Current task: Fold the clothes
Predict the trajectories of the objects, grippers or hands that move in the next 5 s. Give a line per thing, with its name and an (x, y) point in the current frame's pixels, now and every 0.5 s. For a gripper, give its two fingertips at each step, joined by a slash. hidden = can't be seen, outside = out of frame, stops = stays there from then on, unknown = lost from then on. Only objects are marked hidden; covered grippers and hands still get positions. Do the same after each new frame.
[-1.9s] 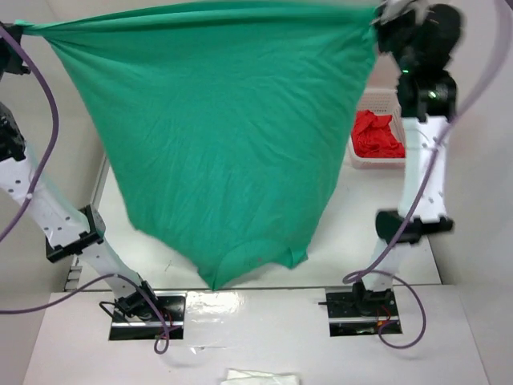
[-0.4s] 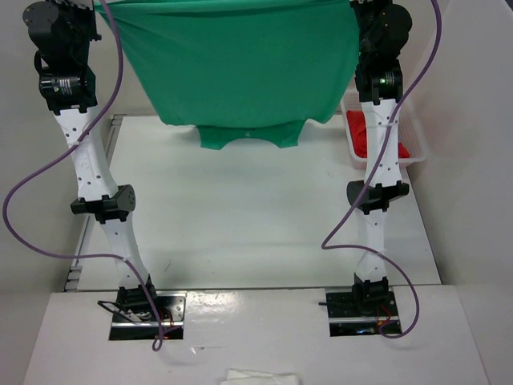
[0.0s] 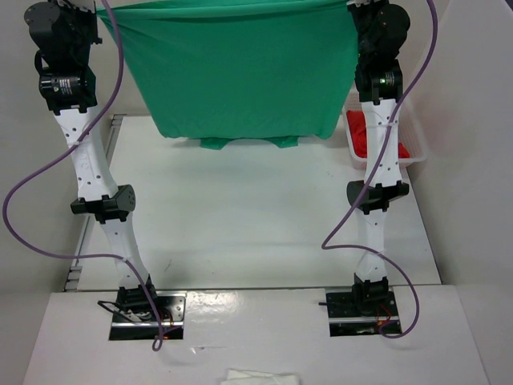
green sleeveless shirt: (239, 66) (237, 55) (249, 67) (258, 153) (237, 185) (233, 172) (239, 152) (238, 160) (240, 166) (240, 173) (240, 173)
robot's left gripper: (84, 6)/(84, 6) outside outside outside outside (60, 35)/(60, 35) (104, 53)/(104, 53) (128, 78)/(128, 78) (144, 93)/(144, 93) (136, 89)/(159, 95) (140, 91)/(164, 99)
robot's right gripper: outside outside outside outside (449, 66)/(449, 66) (391, 82)/(391, 82) (365, 78)/(365, 78) (337, 98)/(337, 98) (326, 90)/(326, 90) (314, 97)/(330, 88) (309, 106)/(329, 93)

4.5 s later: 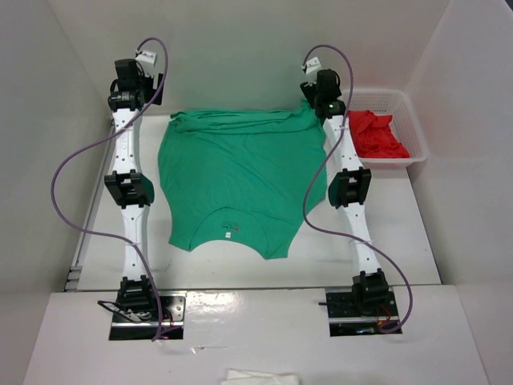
green sleeveless shirt: (240, 173) (240, 173) (240, 173) (240, 173) (240, 173) (240, 173) (240, 173) (241, 174) (242, 179) (241, 185) (241, 185)
robot's left gripper: (136, 89)/(159, 95) (140, 91)/(164, 99) (145, 144)/(163, 160) (158, 177)/(179, 189) (169, 182)/(191, 189) (173, 181)/(195, 187) (173, 188)/(195, 194) (173, 193)/(195, 199) (172, 206)/(194, 213) (169, 223)/(191, 230) (169, 182)/(192, 189)
robot's right gripper: (314, 97)/(330, 88) (309, 106)/(329, 93) (295, 185)/(308, 163) (281, 194)/(297, 175) (272, 188)/(292, 174) (275, 175)/(296, 165) (274, 182)/(294, 173) (277, 191)/(297, 181) (285, 202)/(305, 191) (293, 224)/(312, 211) (279, 182)/(300, 169)

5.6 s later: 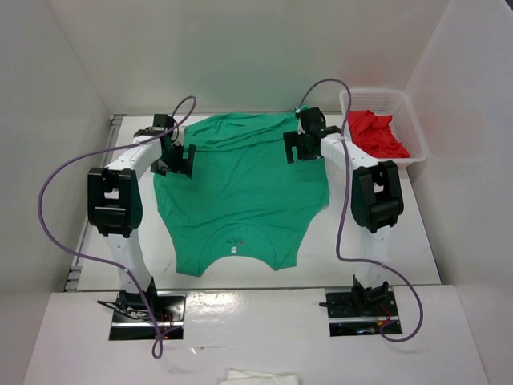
green sleeveless shirt: (241, 185) (241, 185) (241, 185) (241, 185) (241, 186) (241, 189) (240, 194) (238, 204) stops
robot's left gripper: (168, 176)/(191, 177) (170, 171)/(193, 171) (168, 167)/(191, 166) (167, 172)/(190, 171) (166, 177)/(189, 176) (164, 179)/(187, 178) (161, 191)/(184, 193) (156, 208)/(179, 212) (151, 203)/(174, 208) (150, 156)/(174, 162) (133, 170)/(150, 172)
robot's right gripper: (290, 162)/(313, 158) (285, 162)/(307, 158) (284, 156)/(306, 152) (285, 162)/(307, 159) (287, 165)/(309, 161) (290, 170)/(312, 166) (294, 182)/(316, 177) (302, 201)/(324, 195) (304, 194)/(326, 187) (308, 157)/(316, 154) (318, 154)/(329, 150)

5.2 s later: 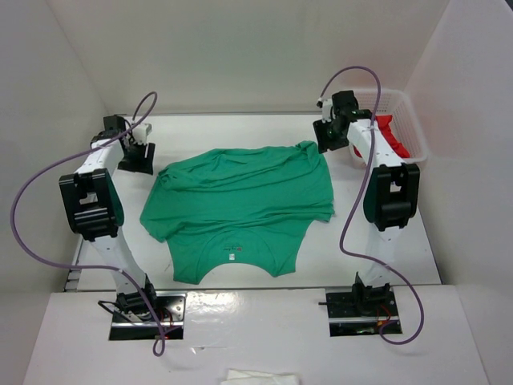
robot's left gripper: (136, 171)/(153, 173) (142, 170)/(156, 173) (150, 169)/(163, 173) (155, 166)/(167, 170) (159, 169)/(167, 173) (161, 170)/(163, 171) (160, 165)/(160, 165) (151, 153)/(152, 154) (150, 154)/(151, 154) (151, 154)/(152, 154) (145, 159)/(155, 161)
robot's right gripper: (319, 152)/(331, 149) (317, 153)/(328, 150) (316, 153)/(327, 150) (316, 153)/(327, 150) (316, 153)/(327, 150) (315, 153)/(326, 150) (312, 159)/(322, 156) (298, 153)/(307, 149) (300, 151)/(306, 148) (299, 150)/(307, 146) (295, 142)/(308, 135)

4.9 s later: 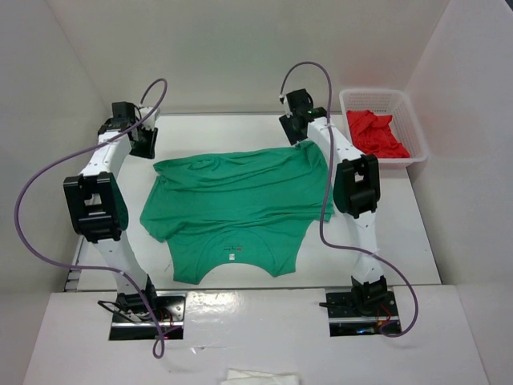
robot's left gripper: (147, 155)/(154, 157) (149, 167)/(158, 169) (153, 159)/(165, 160) (151, 155)/(163, 157) (152, 160)/(164, 161) (152, 164)/(163, 166) (152, 170)/(160, 171) (153, 167)/(161, 168) (156, 167)/(159, 168) (157, 170)/(157, 170) (156, 166)/(156, 166)
robot's right gripper: (295, 141)/(308, 135) (296, 148)/(309, 141) (296, 149)/(309, 142) (296, 151)/(308, 144) (295, 154)/(308, 147) (296, 153)/(308, 146) (295, 152)/(308, 145) (295, 153)/(308, 146) (295, 154)/(308, 147) (294, 145)/(306, 137) (292, 147)/(304, 138)

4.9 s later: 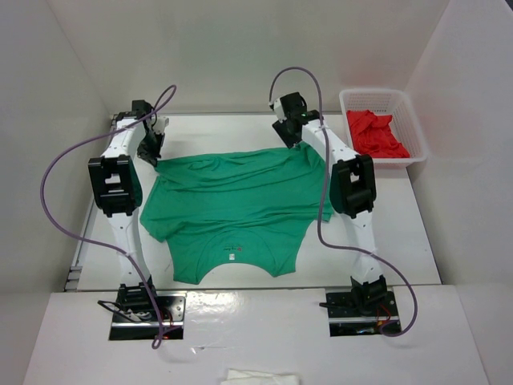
robot's right gripper: (291, 144)/(303, 135) (294, 143)/(304, 133) (294, 148)/(304, 138) (298, 153)/(306, 144) (299, 151)/(306, 144) (301, 146)/(309, 138) (302, 149)/(309, 141) (300, 149)/(308, 140) (298, 147)/(305, 138) (298, 149)/(305, 141) (300, 145)/(302, 143)

